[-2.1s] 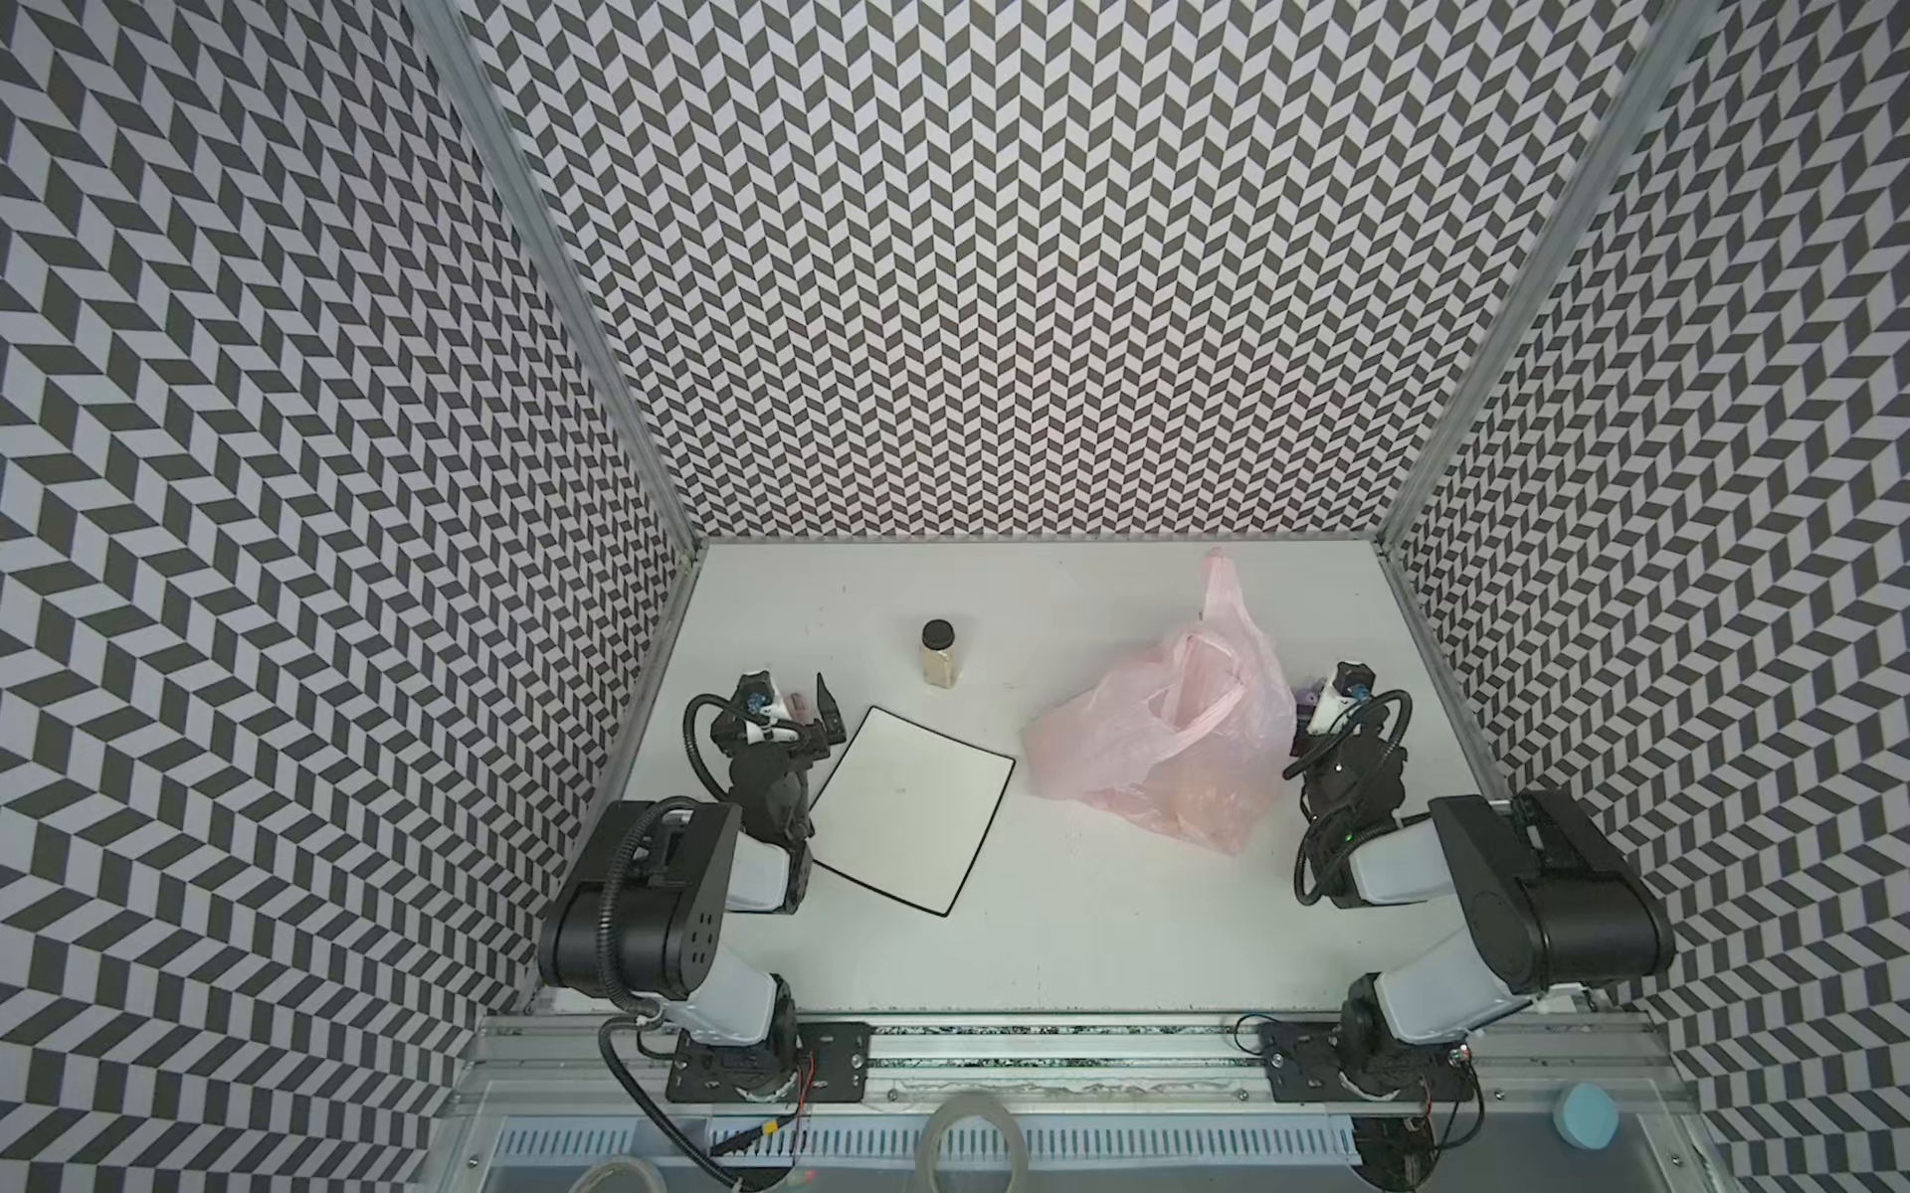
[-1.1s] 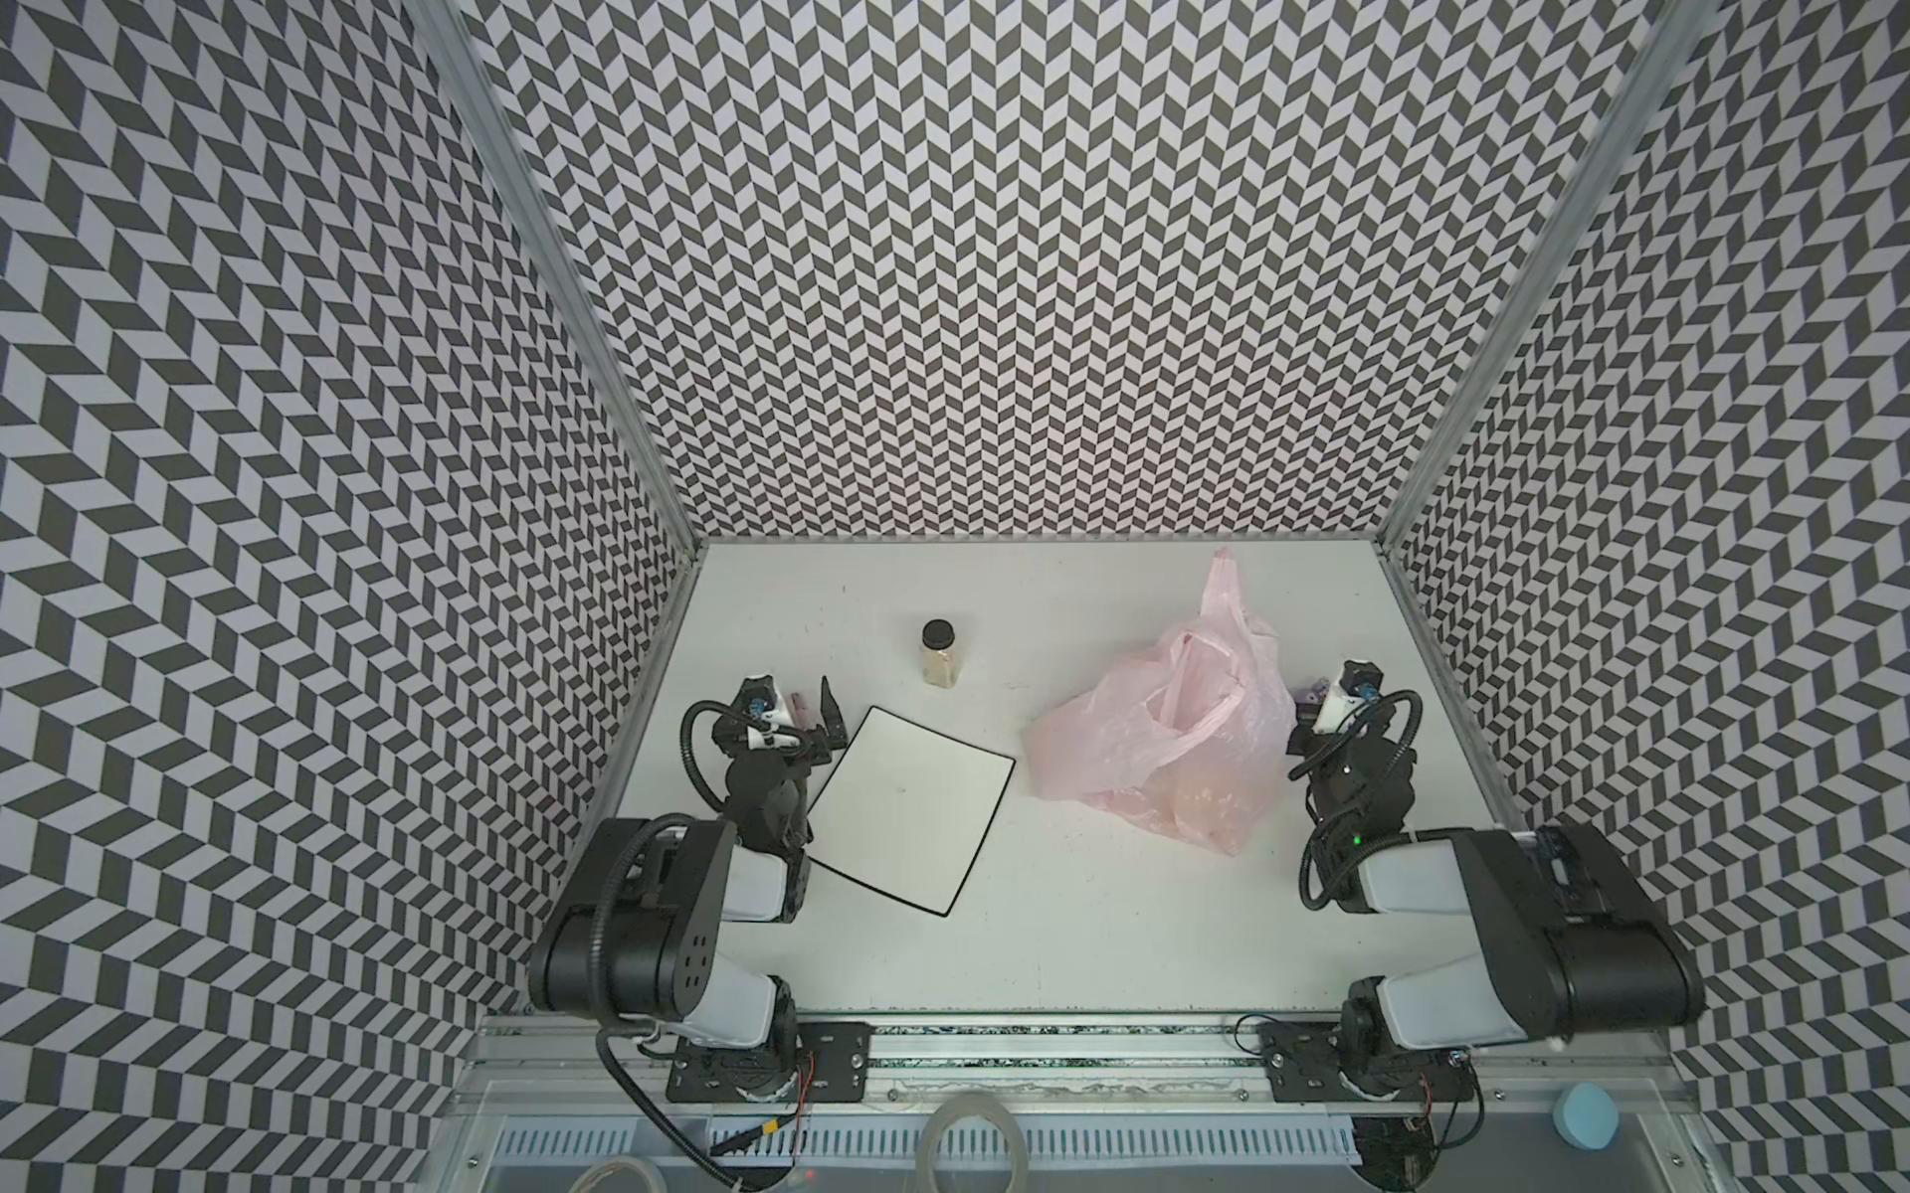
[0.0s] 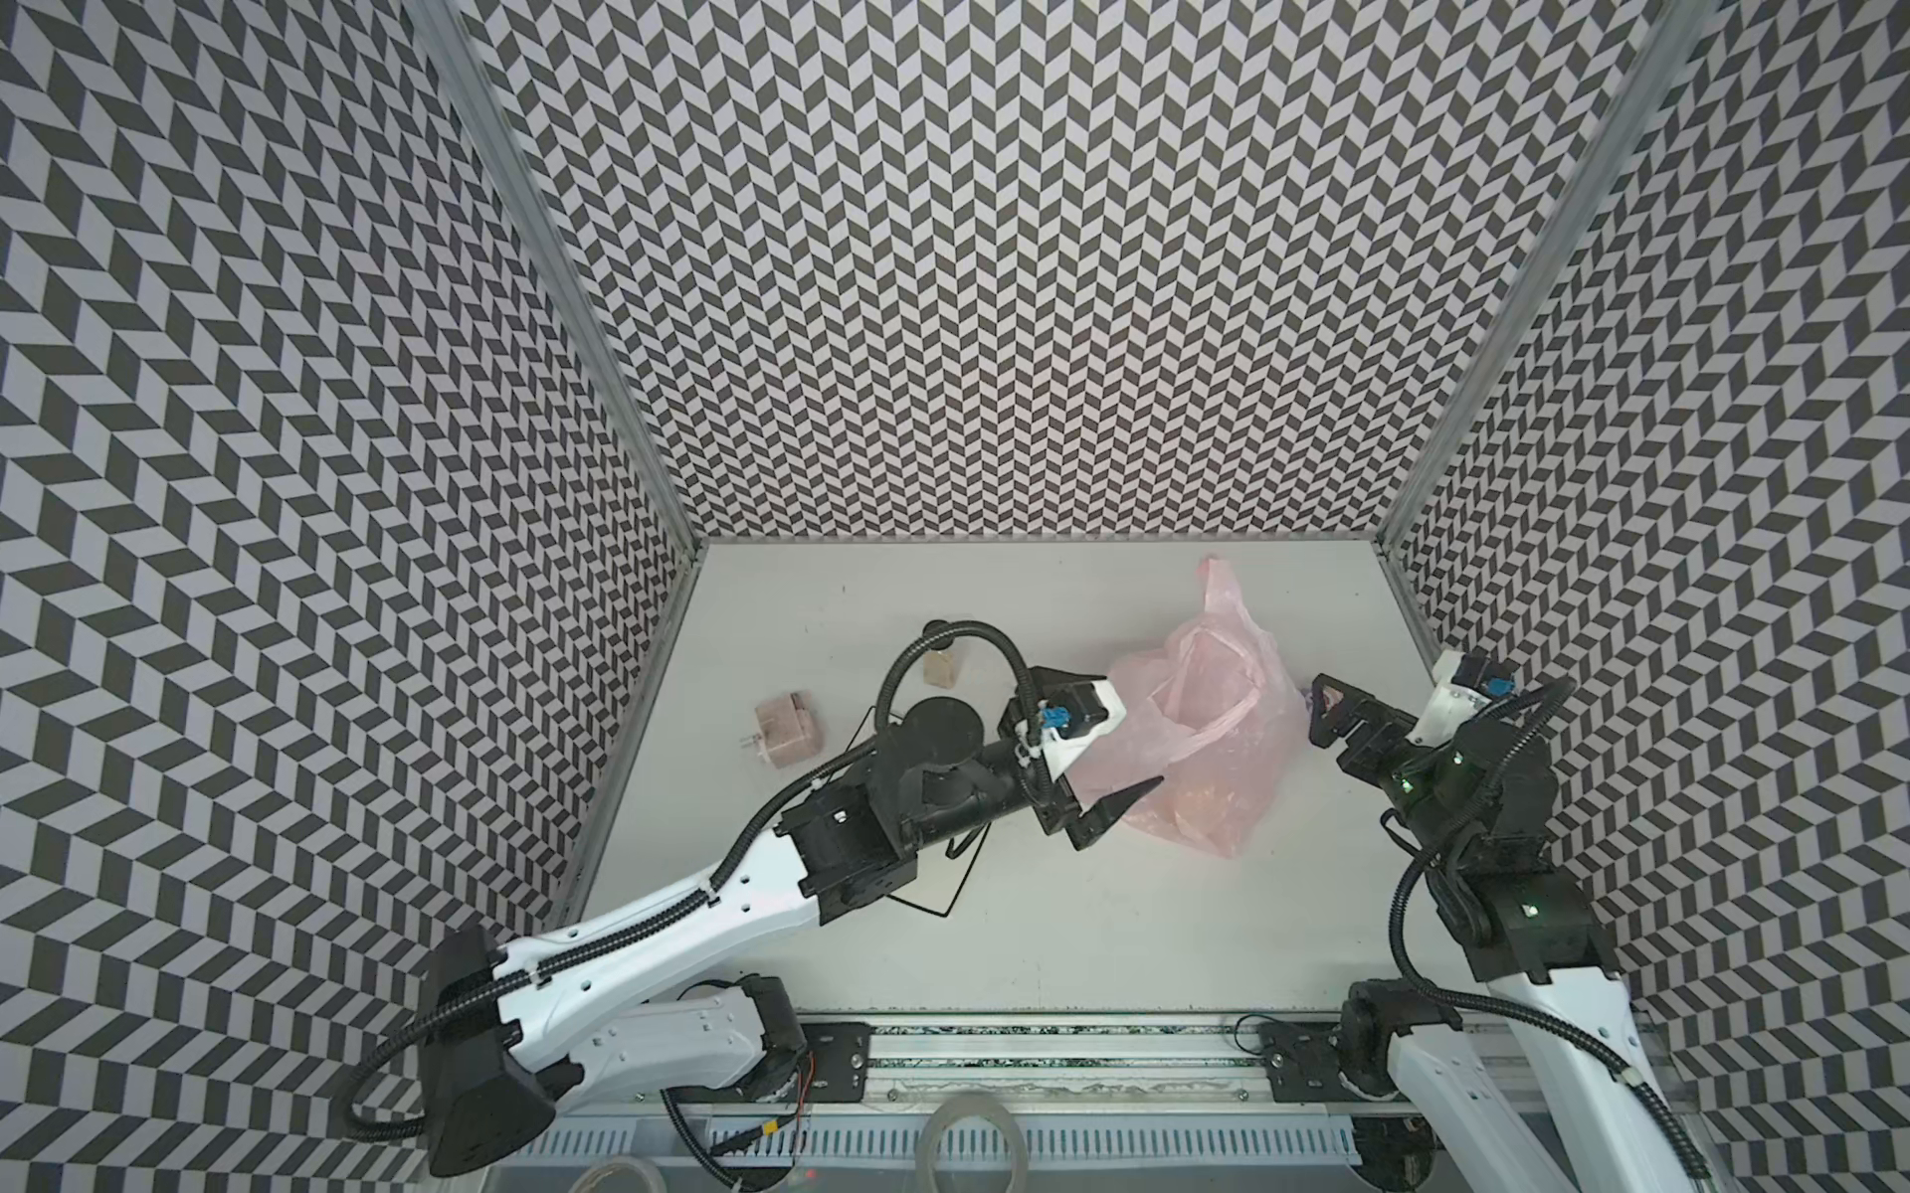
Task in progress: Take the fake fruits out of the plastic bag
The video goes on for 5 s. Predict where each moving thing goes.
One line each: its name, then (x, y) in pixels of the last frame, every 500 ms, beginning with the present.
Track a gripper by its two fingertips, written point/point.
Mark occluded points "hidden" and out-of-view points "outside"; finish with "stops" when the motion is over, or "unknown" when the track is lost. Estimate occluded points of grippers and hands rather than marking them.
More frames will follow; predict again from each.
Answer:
pink plastic bag: (1176, 728) (1181, 728) (1186, 728) (1187, 727) (1183, 725) (1182, 725) (1180, 719) (1171, 700) (1149, 653) (1152, 710) (1155, 716)
yellow fake pear: hidden hidden hidden hidden (1107, 725) (1107, 725) (1107, 725) hidden (1095, 665) stops
left gripper: (1107, 710)/(1164, 778) (1167, 723)/(1205, 786) (1210, 732)/(1228, 777) (1193, 717)/(1200, 737) (1125, 676)/(1134, 686) (1093, 656)/(1102, 662) (1085, 636)/(1094, 642) (1077, 596)/(1086, 602) (1074, 567)/(1083, 573) (1110, 662)/(1125, 668) (1121, 675)/(1152, 684)
right gripper: (1319, 674)/(1313, 740) (1321, 678)/(1315, 743) (1327, 676)/(1320, 742) (1327, 643)/(1324, 707) (1311, 571)/(1323, 632) (1245, 556)/(1260, 606) (1204, 572)/(1212, 602) (1222, 564)/(1228, 578) (1245, 534)/(1250, 543) (1241, 656)/(1247, 665) (1243, 670)/(1249, 679)

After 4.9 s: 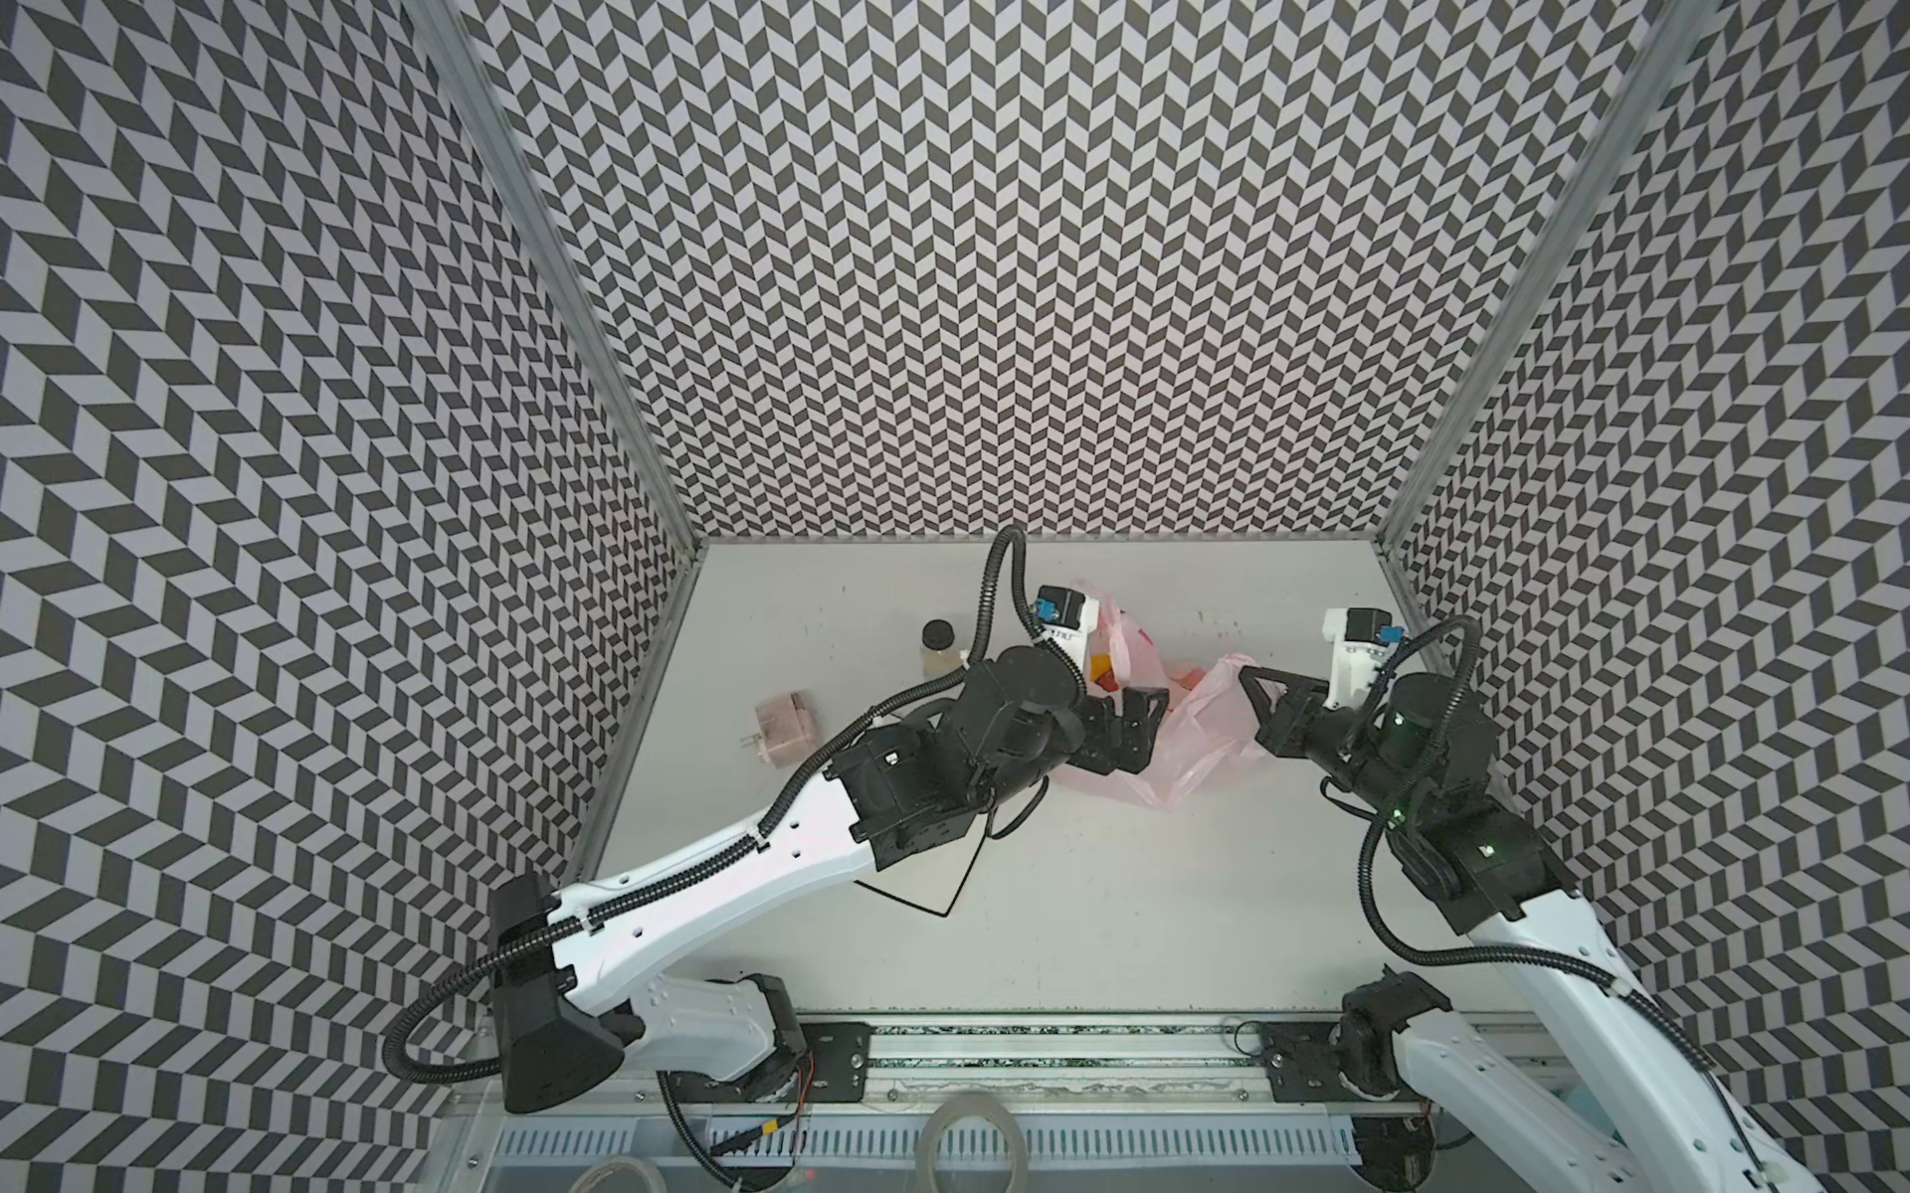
pink plastic bag: (1155, 716) (1155, 716) (1143, 725) (1143, 725) (1142, 725) (1136, 728) (1130, 741) (1128, 750) (1128, 746) (1131, 731) (1116, 728)
left gripper: (1134, 683)/(1167, 692) (1068, 641)/(1092, 653) (1042, 698)/(1050, 707) (1056, 694)/(1065, 703) (1065, 693)/(1074, 701) (1062, 700)/(1070, 706) (1043, 724)/(1051, 731) (1032, 750)/(1041, 759) (1054, 755)/(1063, 764) (1056, 749)/(1065, 758) (1038, 728)/(1045, 737)
right gripper: (1238, 665)/(1245, 674) (1262, 689)/(1268, 698) (1280, 725)/(1283, 737) (1193, 682)/(1203, 696) (1120, 670)/(1134, 684) (1090, 697)/(1100, 719) (1096, 727)/(1103, 761) (1094, 747)/(1104, 773) (1077, 713)/(1089, 737) (1071, 689)/(1077, 725) (1083, 692)/(1083, 725)

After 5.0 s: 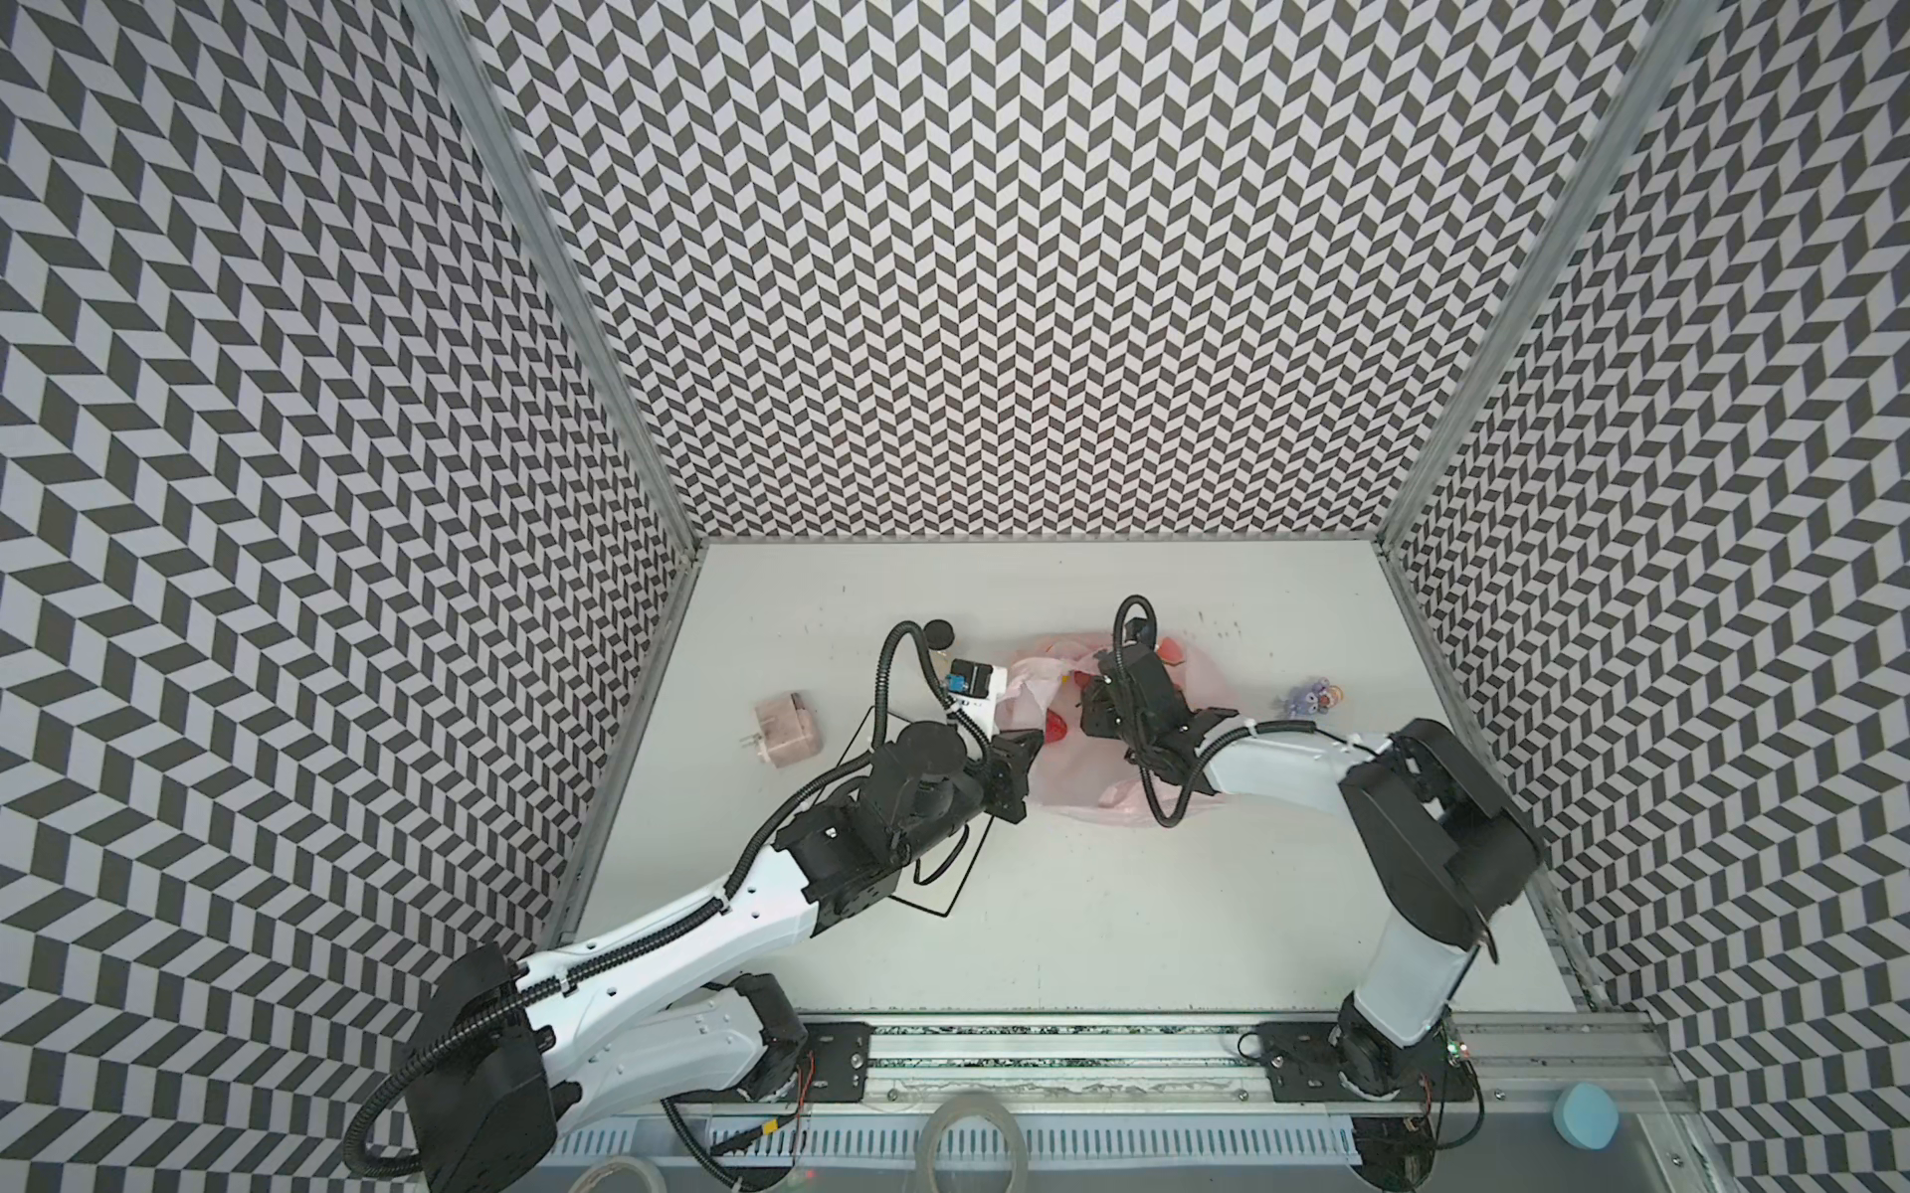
red fake strawberry: (1092, 704) (1071, 754) (1049, 805) (964, 857) (936, 837) stops
left gripper: (1038, 728)/(1045, 737) (1017, 710)/(1023, 719) (995, 693)/(1001, 702) (980, 682)/(988, 688) (971, 673)/(978, 681) (967, 671)/(975, 679) (969, 682)/(975, 688) (981, 705)/(987, 713) (986, 713)/(992, 722) (980, 698)/(986, 707) (995, 710)/(1002, 719)
right gripper: (1083, 692)/(1083, 725) (1054, 734)/(1046, 775) (1025, 776)/(1008, 826) (951, 830)/(931, 873) (928, 812)/(902, 857) (958, 800)/(931, 855) (1019, 781)/(1000, 830) (1028, 735)/(1015, 775) (1034, 708)/(1026, 746) (1038, 712)/(1031, 753) (1059, 721)/(1052, 761)

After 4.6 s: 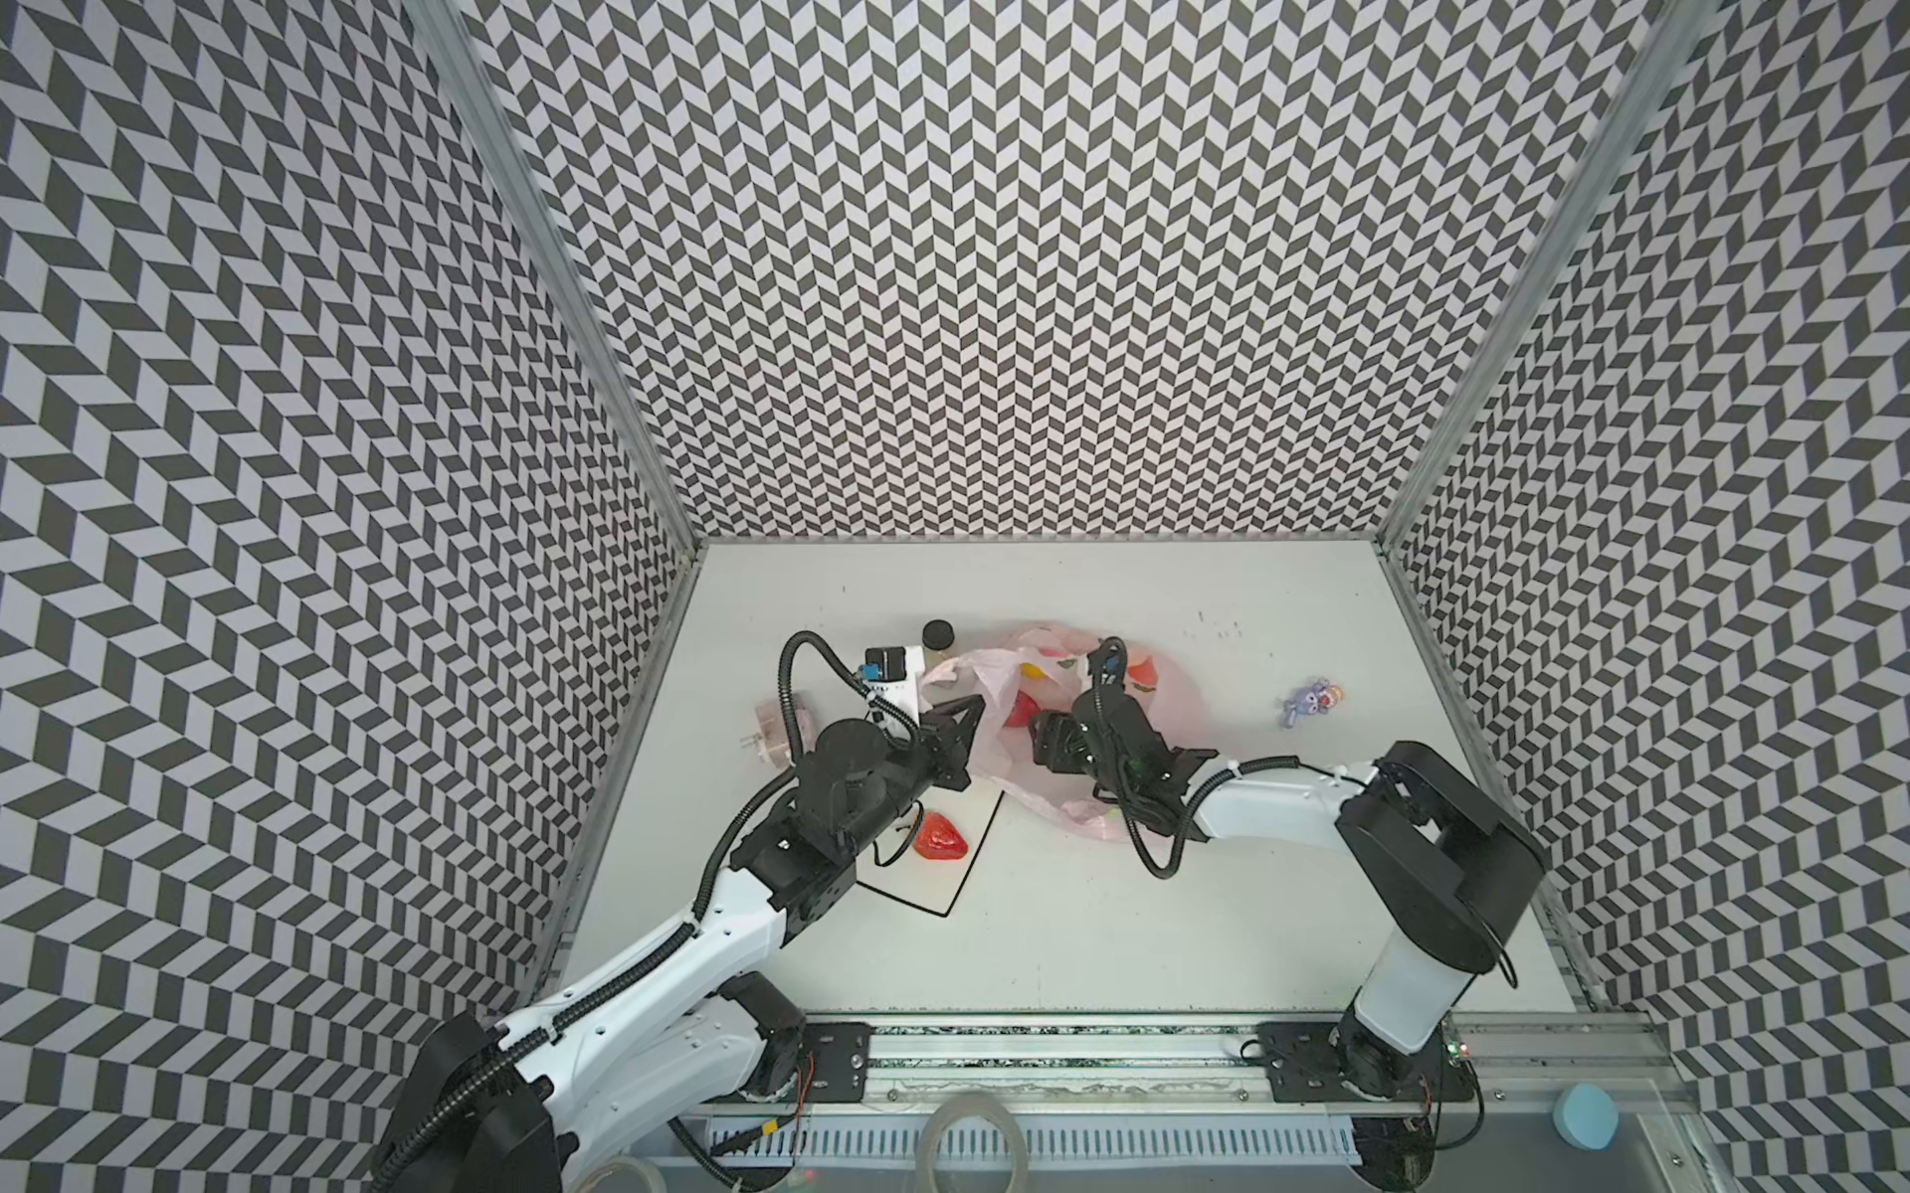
pink plastic bag: (1089, 725) (1108, 744) (1127, 762) (1137, 772) (1127, 769) (1123, 752) (1126, 742) (1115, 739) (1105, 736) (1097, 721) (1095, 689)
red-yellow fake strawberry with green leaves: (1024, 710) hidden hidden hidden hidden hidden hidden hidden hidden (1066, 736) (970, 802)
yellow fake pear: (1033, 674) (1068, 698) (1103, 721) hidden hidden hidden hidden hidden hidden hidden hidden
left gripper: (979, 695)/(985, 704) (999, 714)/(1006, 723) (1019, 733)/(1027, 742) (1030, 743)/(1038, 752) (1037, 740)/(1046, 746) (1044, 739)/(1053, 748) (1039, 734)/(1048, 743) (1025, 720)/(1033, 729) (1011, 706)/(1018, 715) (1000, 677)/(1006, 686) (994, 626)/(1000, 635)
right gripper: (1038, 713)/(1033, 755) (1064, 723)/(1057, 763) (1090, 734)/(1082, 771) (1095, 743)/(1083, 778) (1077, 727)/(1067, 764) (1064, 700)/(1059, 738) (1062, 695)/(1057, 732) (1074, 694)/(1062, 721) (1085, 693)/(1066, 710) (1055, 718)/(1029, 735) (961, 781)/(931, 811)

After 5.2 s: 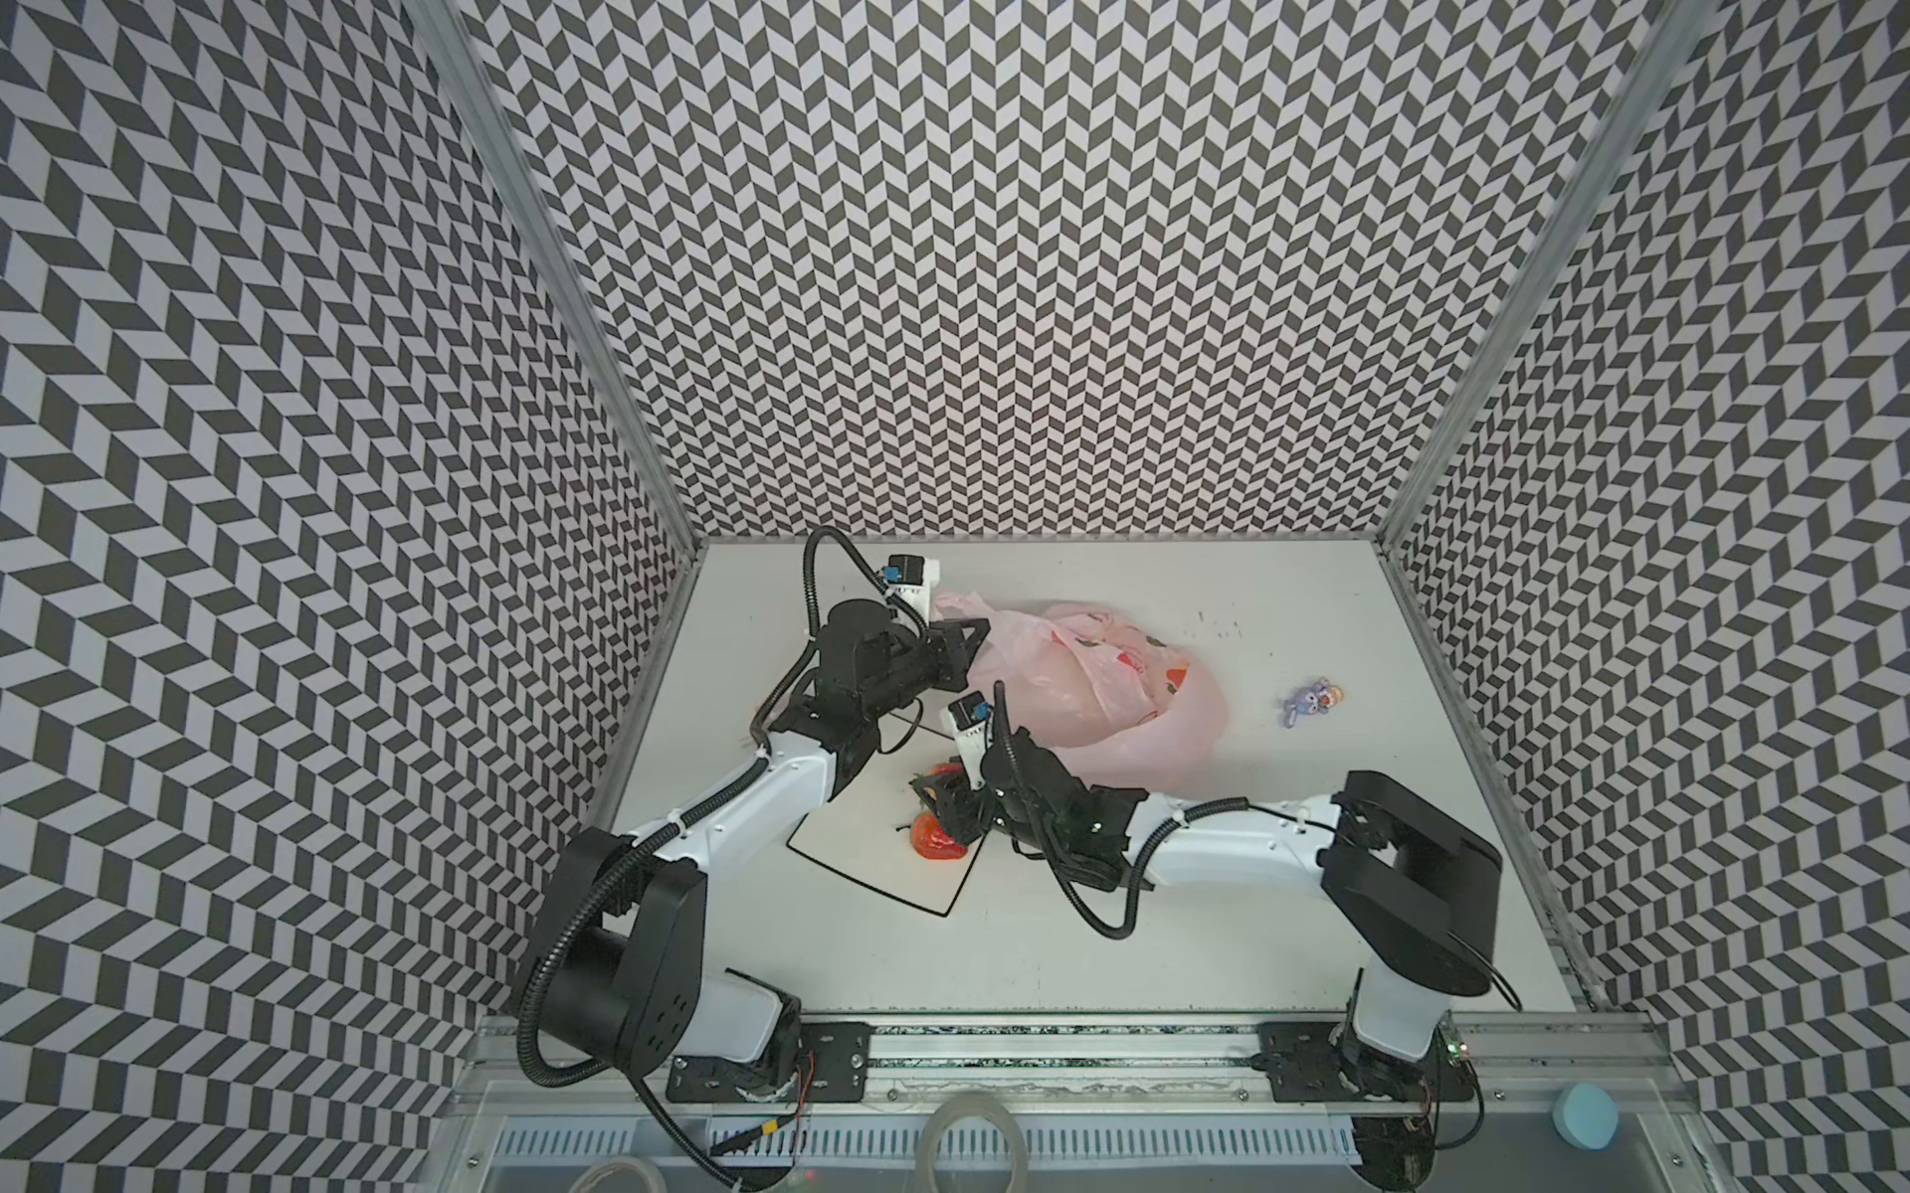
pink plastic bag: (1095, 689) (1095, 689) (1095, 689) (1096, 690) (1103, 698) (1109, 705) (1116, 713) (1125, 722) (1142, 716) stops
left gripper: (985, 617)/(991, 626) (980, 617)/(986, 626) (979, 619)/(985, 628) (982, 623)/(988, 632) (998, 636)/(1004, 645) (1014, 648)/(1020, 657) (1037, 666)/(1043, 675) (1066, 687)/(1072, 696) (1084, 698)/(1090, 707) (1089, 696)/(1095, 704) (1077, 683)/(1083, 690)
right gripper: (943, 761)/(910, 781) (941, 756)/(910, 771) (949, 756)/(913, 778) (965, 753)/(925, 783) (999, 729)/(971, 762) (1033, 706)/(1017, 741) (1065, 679)/(1056, 715) (1088, 654)/(1078, 690) (1091, 639)/(1079, 675) (1094, 638)/(1080, 671) (1105, 667)/(1080, 693)

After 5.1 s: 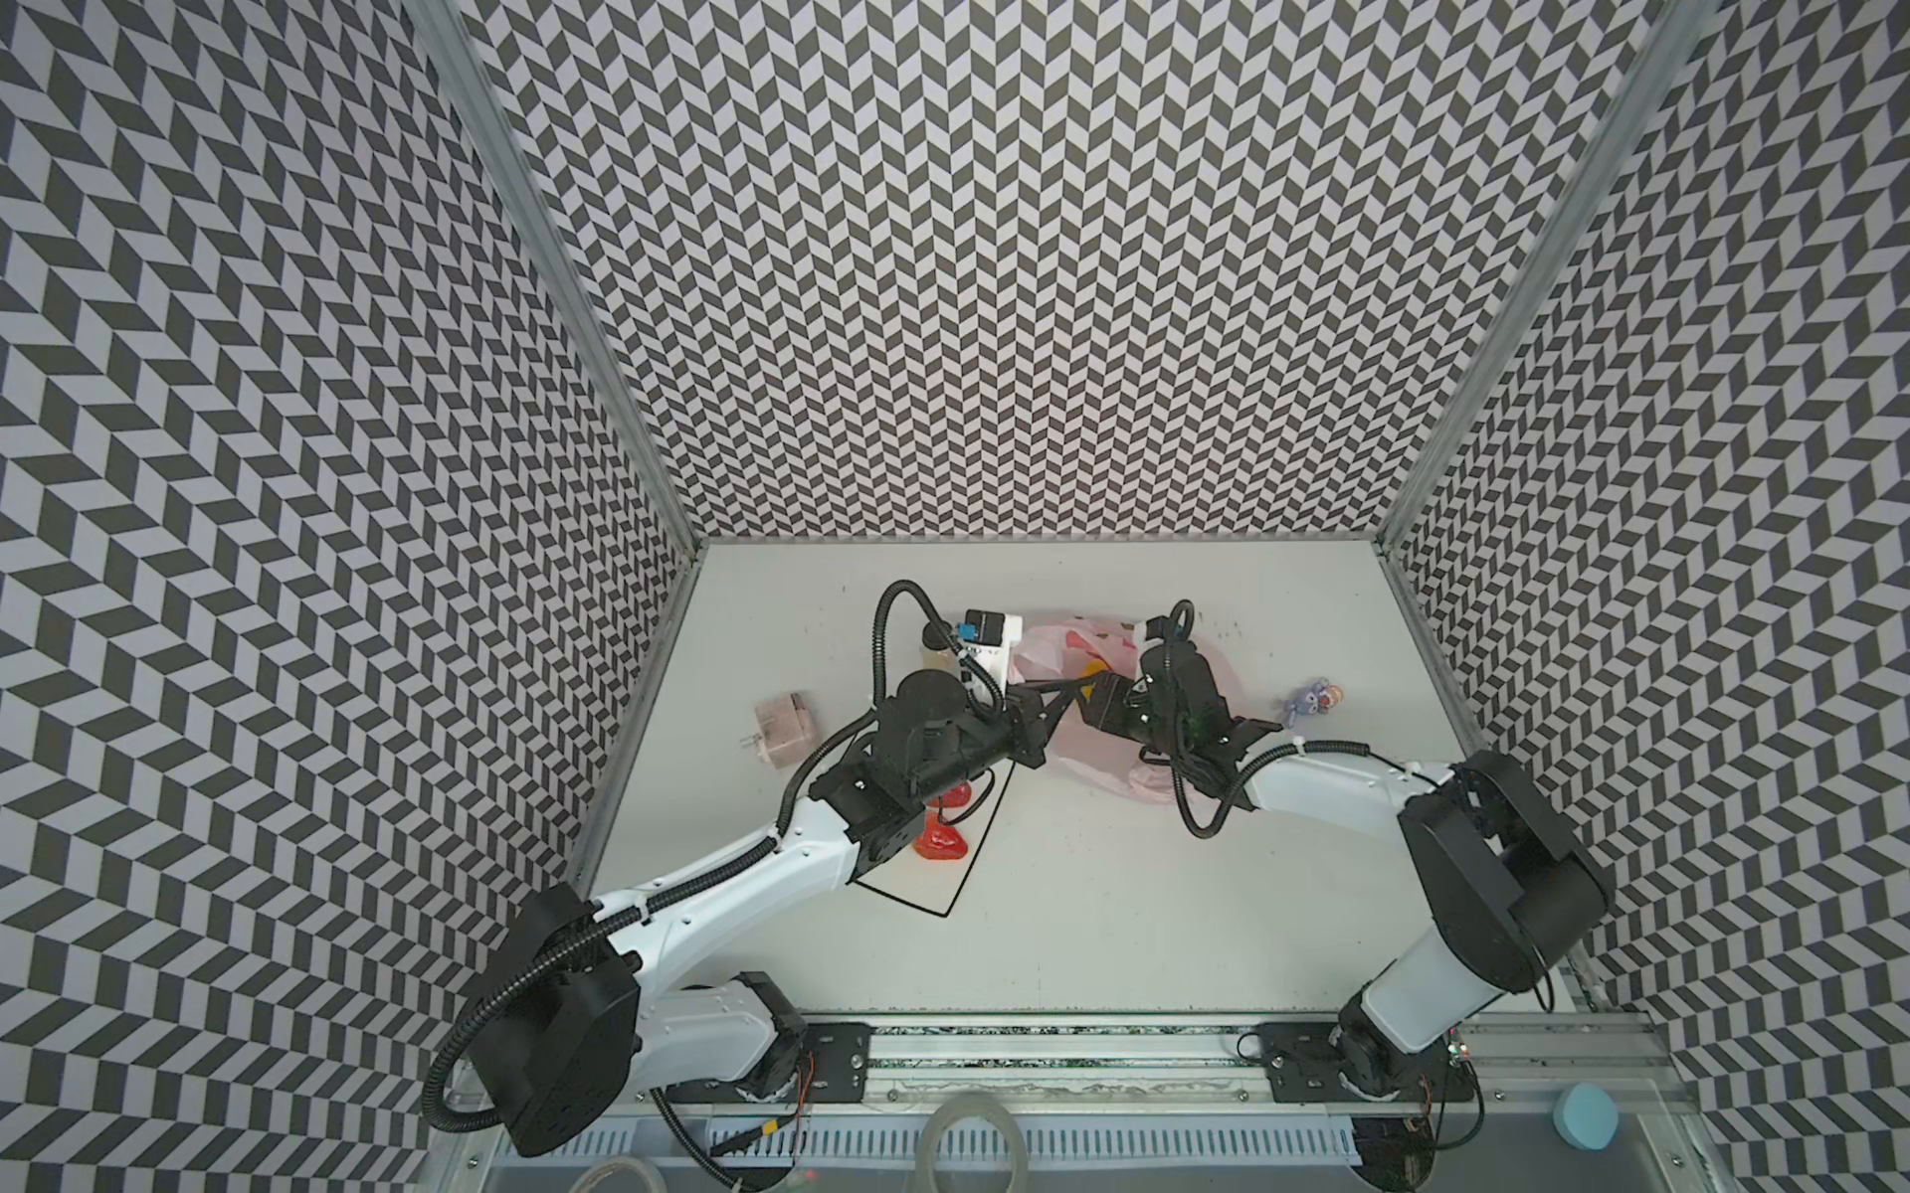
pink plastic bag: (1128, 707) (1120, 707) (1103, 701) (1099, 687) (1094, 681) (1092, 680) (1092, 683) (1092, 683) (1100, 693) (1108, 704) (1113, 707)
yellow fake pear: (1095, 683) (1106, 689) (1121, 697) (964, 826) (891, 853) (883, 843) (894, 828) stops
left gripper: (1074, 680)/(1080, 686) (1064, 680)/(1070, 688) (1038, 661)/(1044, 670) (1010, 631)/(1016, 640) (987, 628)/(993, 634) (980, 632)/(985, 638) (979, 632)/(985, 641) (982, 637)/(987, 646) (1018, 656)/(1024, 665) (1039, 673)/(1045, 682) (1050, 680)/(1056, 689)
right gripper: (1107, 674)/(1080, 698) (1122, 683)/(1087, 700) (1150, 694)/(1097, 717) (982, 809)/(947, 856) (897, 830)/(880, 884) (876, 819)/(867, 882) (926, 845)/(901, 901) (1038, 765)/(998, 795) (1074, 697)/(1061, 714) (1061, 697)/(1049, 727) (1065, 695)/(1054, 734)

